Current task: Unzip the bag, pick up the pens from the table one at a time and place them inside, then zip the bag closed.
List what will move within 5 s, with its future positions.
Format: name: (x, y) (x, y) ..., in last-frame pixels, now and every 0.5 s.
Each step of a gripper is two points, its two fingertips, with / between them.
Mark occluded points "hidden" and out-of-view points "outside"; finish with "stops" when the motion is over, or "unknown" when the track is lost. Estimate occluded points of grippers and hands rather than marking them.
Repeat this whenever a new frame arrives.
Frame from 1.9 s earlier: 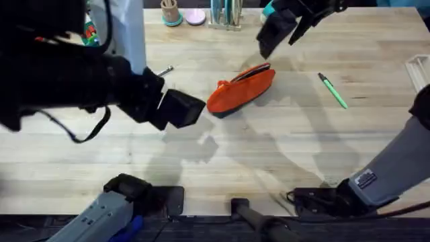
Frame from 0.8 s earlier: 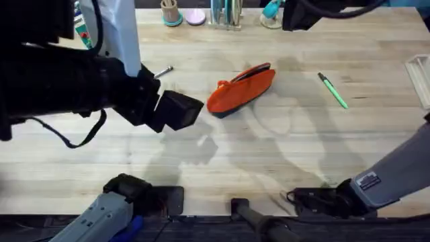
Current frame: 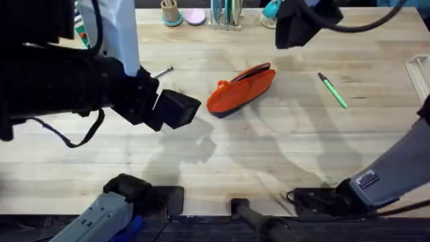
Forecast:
robot's right gripper: (277, 46)/(277, 46) (268, 68)/(268, 68) (260, 67)/(260, 67) (257, 72)/(257, 72) (256, 80)/(256, 80) (254, 84)/(254, 84) (257, 91)/(251, 80) (259, 96)/(247, 73) (259, 97)/(247, 73) (262, 90)/(251, 63) (268, 80)/(261, 48)

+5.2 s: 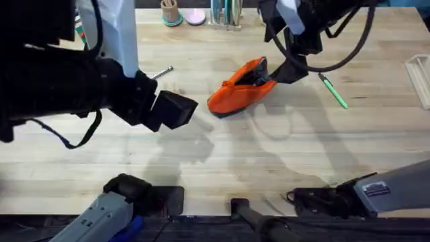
robot's right gripper: (269, 75)/(265, 42) (270, 48)/(284, 15) (279, 54)/(302, 30) (288, 50)/(320, 34) (323, 46)/(363, 37) (327, 61)/(365, 59) (322, 84)/(356, 82) (328, 90)/(360, 85) (325, 91)/(353, 82) (316, 98)/(341, 91) (328, 96)/(329, 96)

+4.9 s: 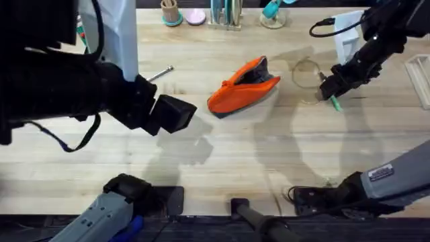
green pen with black cap: (330, 91) (328, 92) (333, 80) (339, 34) (314, 25) (286, 33) (275, 48) (268, 61) (260, 70) (255, 74) (251, 78)
robot's right gripper: (326, 97)/(332, 95) (328, 96)/(328, 96) (331, 87)/(331, 87) (345, 37)/(345, 37) (312, 28)/(312, 28) (287, 35)/(287, 35) (273, 50)/(272, 49) (266, 62)/(266, 62) (258, 70)/(258, 70) (258, 78)/(258, 78) (256, 80)/(256, 80)

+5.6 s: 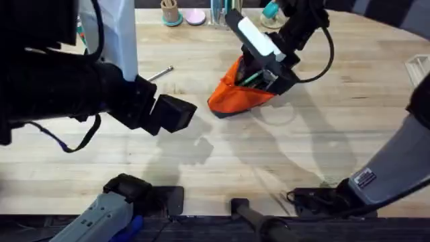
robot's left gripper: (145, 81)/(184, 103) (146, 79)/(184, 101) (141, 78)/(180, 100) (128, 76)/(166, 97) (111, 56)/(148, 74) (127, 55)/(153, 73) (138, 61)/(157, 79) (147, 62)/(163, 80) (152, 68)/(166, 85) (155, 69)/(168, 85) (161, 76)/(164, 79)
robot's right gripper: (265, 91)/(247, 68) (264, 73)/(256, 41) (262, 51)/(275, 21) (264, 43)/(280, 14) (264, 43)/(280, 14) (266, 46)/(281, 18) (279, 51)/(296, 25) (298, 50)/(318, 25) stops

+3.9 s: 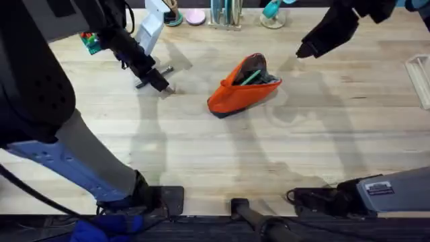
gray and silver pen: (155, 77) (155, 79) (156, 80) (157, 81) (156, 80) (148, 69) (142, 66) (142, 66) (170, 72) (199, 72) (221, 62)
robot's left gripper: (151, 67)/(165, 84) (154, 69)/(168, 86) (160, 74)/(164, 80) (163, 77)/(163, 77) (162, 76)/(162, 76) (154, 62)/(154, 62) (148, 59)/(148, 59) (146, 59)/(147, 59) (175, 67)/(175, 67) (205, 66)/(205, 66) (226, 52)/(226, 52)
robot's right gripper: (298, 51)/(318, 26) (298, 51)/(318, 26) (298, 51)/(318, 26) (298, 51)/(318, 26) (298, 50)/(318, 26) (297, 47)/(317, 22) (302, 46)/(323, 21) (319, 45)/(344, 18) (321, 53)/(345, 28) stops

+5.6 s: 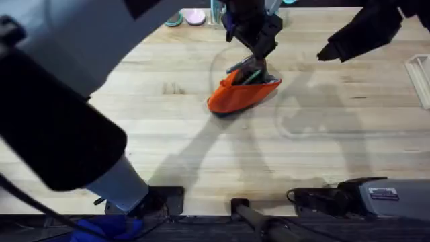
gray and silver pen: (251, 58) (253, 63) (255, 67) (255, 73) (254, 75) (254, 76) (252, 77) (247, 82) (247, 82) (247, 82) hidden
robot's left gripper: (258, 52)/(258, 52) (262, 58)/(262, 58) (262, 62)/(262, 62) (259, 67)/(259, 67) (256, 73)/(256, 73) (255, 73)/(255, 73) (254, 74)/(256, 75) (252, 63)/(266, 72) (247, 50)/(272, 68) (237, 45)/(265, 65) (199, 68)/(230, 88)

